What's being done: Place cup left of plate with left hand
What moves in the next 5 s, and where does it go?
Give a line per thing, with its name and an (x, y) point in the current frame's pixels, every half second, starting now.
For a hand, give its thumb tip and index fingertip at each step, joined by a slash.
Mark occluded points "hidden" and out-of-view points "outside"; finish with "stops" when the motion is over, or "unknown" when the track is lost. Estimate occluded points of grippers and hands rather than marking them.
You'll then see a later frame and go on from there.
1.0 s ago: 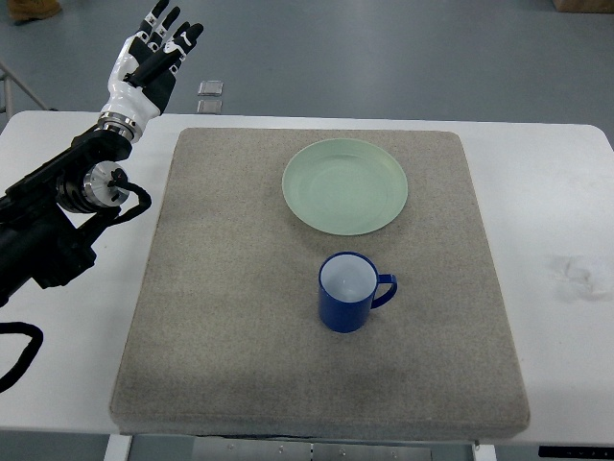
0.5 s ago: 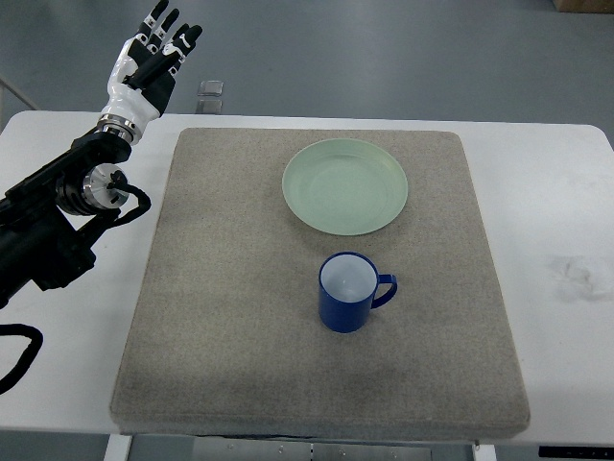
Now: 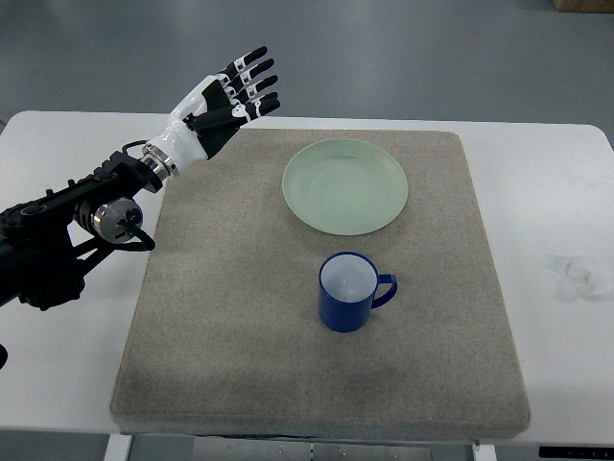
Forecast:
black and white robot hand: (278, 103)/(266, 49) (268, 185)/(287, 114) (259, 252)/(293, 180) (281, 301)/(325, 228) (304, 305)/(347, 233) (326, 310)/(368, 238) (340, 316)/(382, 243) (346, 322)/(390, 251) (349, 321)/(392, 253) (355, 317)/(392, 270) (358, 305)/(391, 264)

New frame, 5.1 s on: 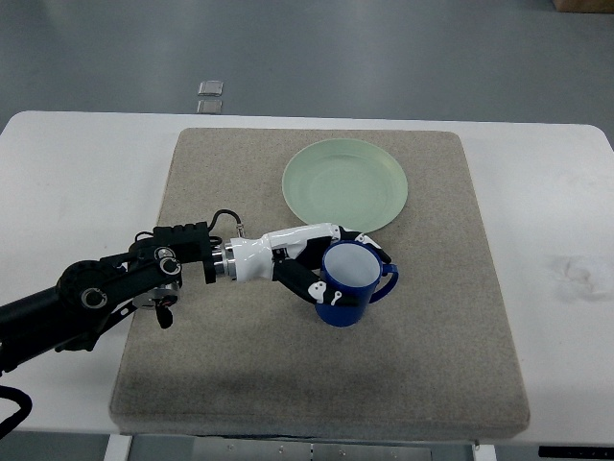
blue mug with white interior: (350, 283) (325, 225) (255, 176) (238, 174) (221, 173) (216, 170) (219, 167) (221, 164) stops
black and white robot hand: (358, 303)/(390, 261) (337, 240)/(359, 195) (272, 179)/(279, 138) (257, 175)/(259, 135) (242, 172)/(240, 133) (230, 164)/(222, 121) (221, 152)/(205, 101) (211, 140)/(187, 81) (193, 106)/(161, 49) (176, 73)/(142, 31) (167, 53)/(134, 22)

